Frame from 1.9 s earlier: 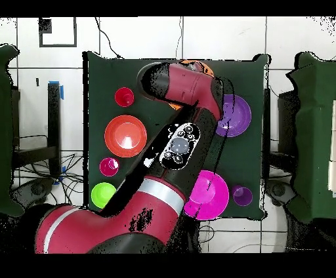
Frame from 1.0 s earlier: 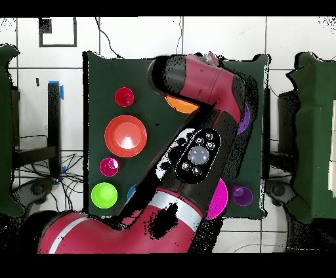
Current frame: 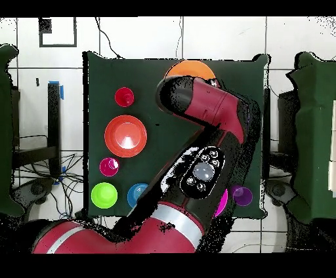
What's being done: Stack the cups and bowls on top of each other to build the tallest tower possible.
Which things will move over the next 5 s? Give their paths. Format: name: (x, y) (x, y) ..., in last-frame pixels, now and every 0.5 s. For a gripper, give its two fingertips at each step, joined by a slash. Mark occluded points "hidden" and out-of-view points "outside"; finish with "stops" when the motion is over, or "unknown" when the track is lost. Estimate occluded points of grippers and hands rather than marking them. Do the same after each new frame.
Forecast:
gripper: (205, 90)/(217, 86) (205, 109)/(216, 107) (207, 114)/(218, 112) (209, 113)/(219, 110) (203, 119)/(212, 116) (199, 125)/(208, 123) (200, 126)/(209, 124) (201, 128)/(210, 125) (206, 130)/(215, 128) (213, 132)/(222, 130) (213, 135)/(222, 133)

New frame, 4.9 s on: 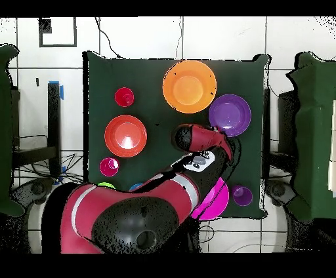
gripper: (213, 135)/(222, 133) (213, 135)/(221, 133) (211, 135)/(220, 133) (209, 135)/(217, 133) stops

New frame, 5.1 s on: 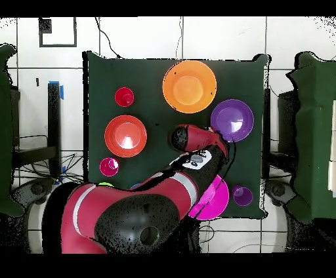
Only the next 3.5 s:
purple bowl: (232, 121) (232, 118) (232, 118) (247, 124) (246, 123) (243, 116) (239, 119) (236, 121)
gripper: (208, 134)/(216, 132) (215, 135)/(223, 133) (221, 138)/(230, 135) (228, 131)/(228, 131) (227, 130)/(227, 130) (226, 128)/(226, 128) (219, 134)/(219, 134) (216, 132)/(216, 132)

